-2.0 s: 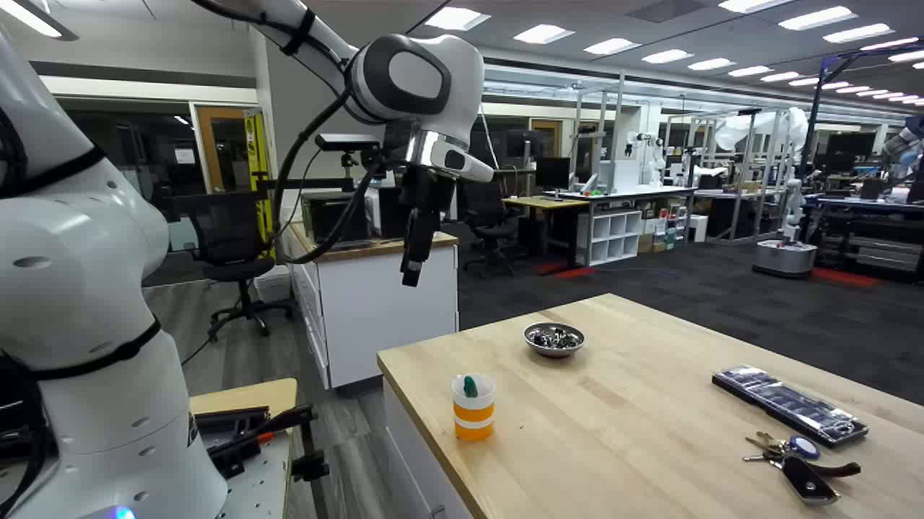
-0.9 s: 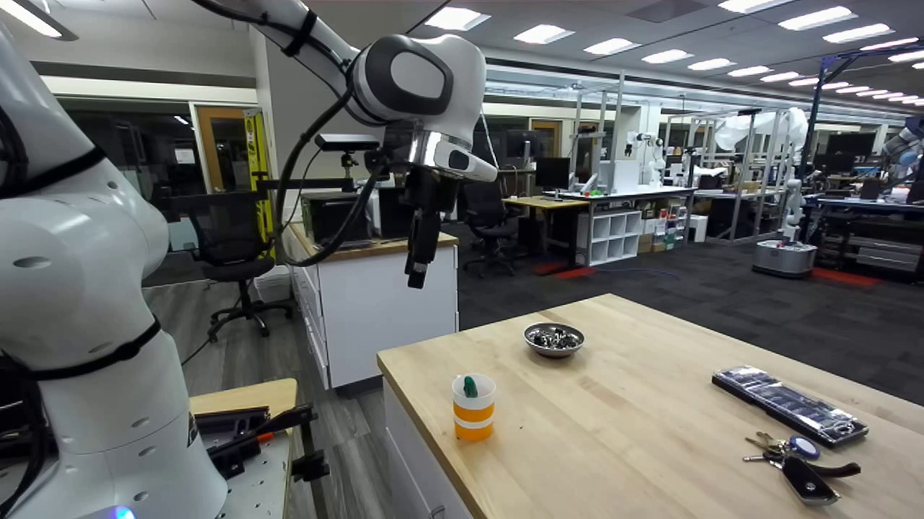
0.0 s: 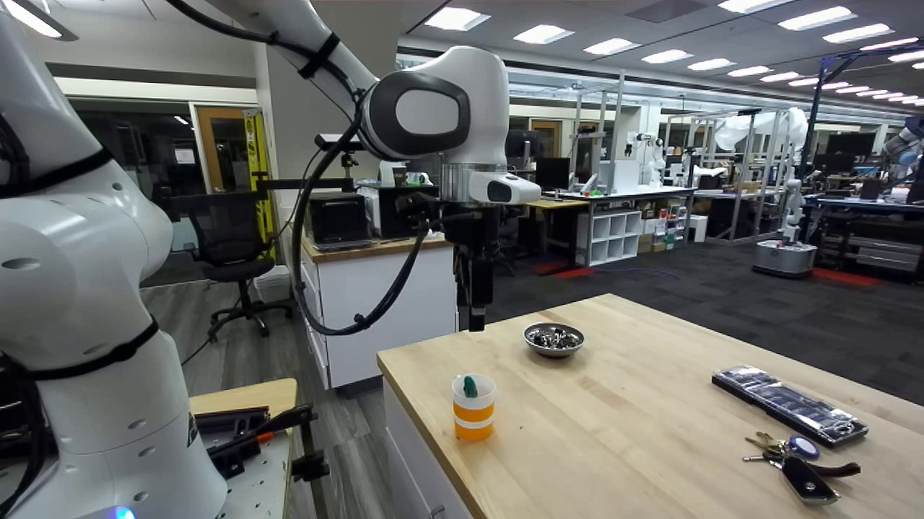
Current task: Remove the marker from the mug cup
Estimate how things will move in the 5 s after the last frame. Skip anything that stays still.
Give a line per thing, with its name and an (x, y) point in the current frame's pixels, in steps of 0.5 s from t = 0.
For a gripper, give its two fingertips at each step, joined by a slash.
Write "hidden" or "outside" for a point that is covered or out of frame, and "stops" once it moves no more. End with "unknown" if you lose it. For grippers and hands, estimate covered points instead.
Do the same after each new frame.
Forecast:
black two-finger gripper: (476, 330)/(463, 308) (474, 346)/(463, 327) (474, 349)/(463, 330) (481, 372)/(470, 347) (486, 391)/(474, 363) (483, 400)/(471, 372) (474, 403)/(464, 377) (470, 405)/(461, 379) (470, 405)/(461, 380) (473, 407)/(461, 380) (483, 412)/(461, 378)

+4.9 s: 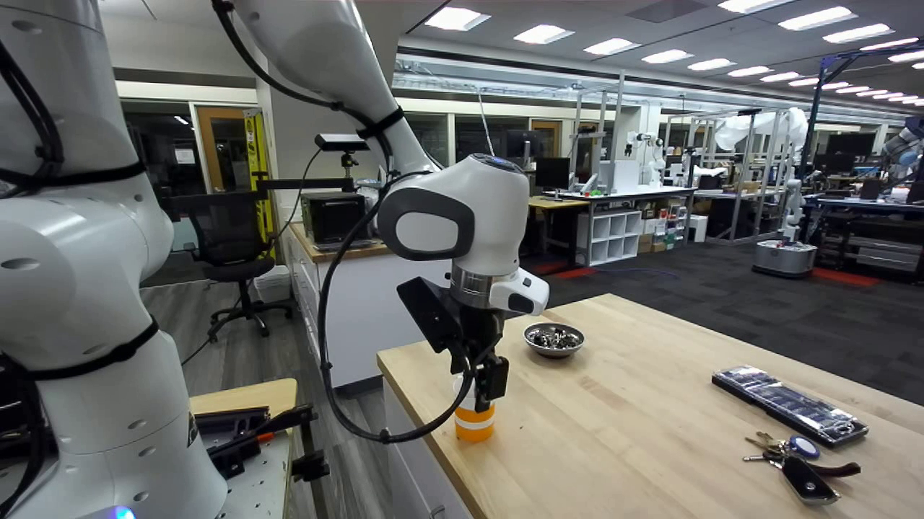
green-capped marker: (474, 405) (474, 405) (479, 400) (484, 400) (490, 393) (496, 375) (502, 357) (540, 362) (580, 400) (582, 443) (550, 440)
black two-finger gripper: (481, 412)/(461, 378) (488, 411)/(463, 378) (486, 396)/(473, 382) (484, 388)/(476, 383) (488, 379)/(480, 373) (495, 362)/(487, 357) (503, 345)/(494, 341) (540, 350)/(531, 346) (579, 395)/(570, 390) (587, 443)/(576, 435) (599, 463)/(563, 428)

